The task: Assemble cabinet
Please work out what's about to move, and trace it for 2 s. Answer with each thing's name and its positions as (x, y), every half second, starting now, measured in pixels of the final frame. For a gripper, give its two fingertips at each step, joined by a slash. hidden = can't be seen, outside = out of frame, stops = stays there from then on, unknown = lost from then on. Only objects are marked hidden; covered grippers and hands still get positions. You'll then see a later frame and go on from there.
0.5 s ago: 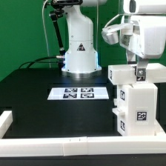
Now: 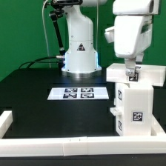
gripper: (132, 74)/(137, 69) (128, 73)/(144, 70) (126, 72)/(149, 71) (124, 72)/(150, 72) (120, 71)/(151, 72)

